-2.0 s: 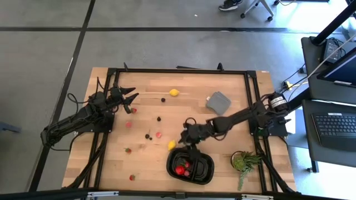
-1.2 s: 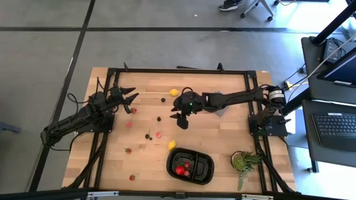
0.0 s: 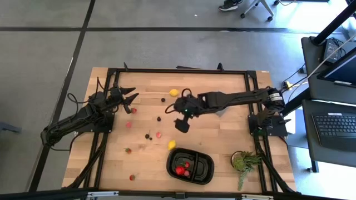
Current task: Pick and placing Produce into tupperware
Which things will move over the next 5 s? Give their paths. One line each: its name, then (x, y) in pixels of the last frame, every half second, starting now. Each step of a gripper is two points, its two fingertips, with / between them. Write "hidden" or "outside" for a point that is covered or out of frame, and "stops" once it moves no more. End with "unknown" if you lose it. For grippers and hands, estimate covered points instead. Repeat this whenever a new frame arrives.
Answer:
robot's right gripper: (175, 123)/(180, 110) (172, 134)/(180, 124) (163, 136)/(169, 126) (163, 137)/(169, 126) (168, 140)/(177, 131) (172, 139)/(179, 128) (169, 143)/(175, 131) (163, 146)/(173, 138) (166, 143)/(179, 138) (167, 145)/(180, 140) (168, 147)/(180, 142)

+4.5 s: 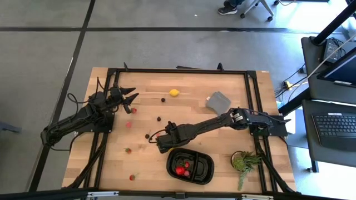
robot's right gripper: (167, 145)/(180, 140) (168, 147)/(180, 142) (168, 147)/(180, 142) (168, 147)/(179, 138) (167, 147)/(178, 139) (167, 149)/(177, 142) (167, 149)/(177, 142) (165, 149)/(174, 141) (165, 146)/(172, 139) (166, 145)/(172, 139) (163, 142)/(169, 136)

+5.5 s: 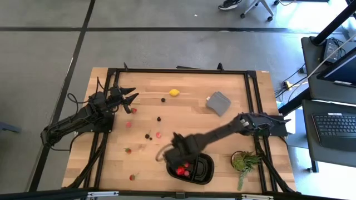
robot's right gripper: (182, 157)/(189, 151) (198, 173)/(206, 168) (202, 176)/(209, 169) (189, 151)/(193, 142) (176, 112)/(177, 103) (166, 95)/(166, 87) (170, 87)/(170, 80) (173, 94)/(174, 87) (175, 92)/(177, 85) (174, 94)/(176, 87) (175, 95)/(177, 88)

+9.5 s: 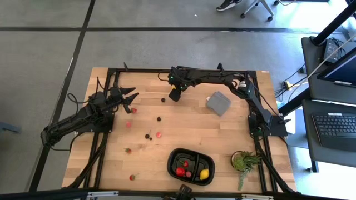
yellow lemon: (174, 86) (169, 83) (168, 83) (167, 82) (165, 82) (164, 82) (165, 83) (165, 83) (165, 83) (165, 83) hidden
robot's left gripper: (136, 88)/(138, 93) (136, 88)/(138, 93) (136, 88)/(138, 93) (135, 86)/(137, 91) (136, 89)/(138, 97) (137, 86)/(139, 96) (152, 72)/(157, 83) (162, 74)/(165, 83) (162, 77)/(166, 84) stops
robot's right gripper: (175, 92)/(178, 88) (176, 93)/(177, 90) (177, 92)/(178, 91) (175, 89)/(176, 87) (193, 76)/(194, 73) (200, 75)/(201, 72) (199, 75)/(201, 73) (200, 77)/(201, 75) stops

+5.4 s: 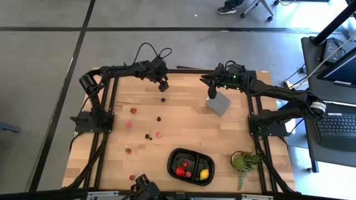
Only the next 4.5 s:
robot's left gripper: (162, 77)/(167, 84) (162, 77)/(166, 85) (159, 83)/(161, 91) (158, 86)/(159, 95) (157, 88)/(158, 97) (157, 88)/(158, 97) (159, 89)/(158, 97) stops

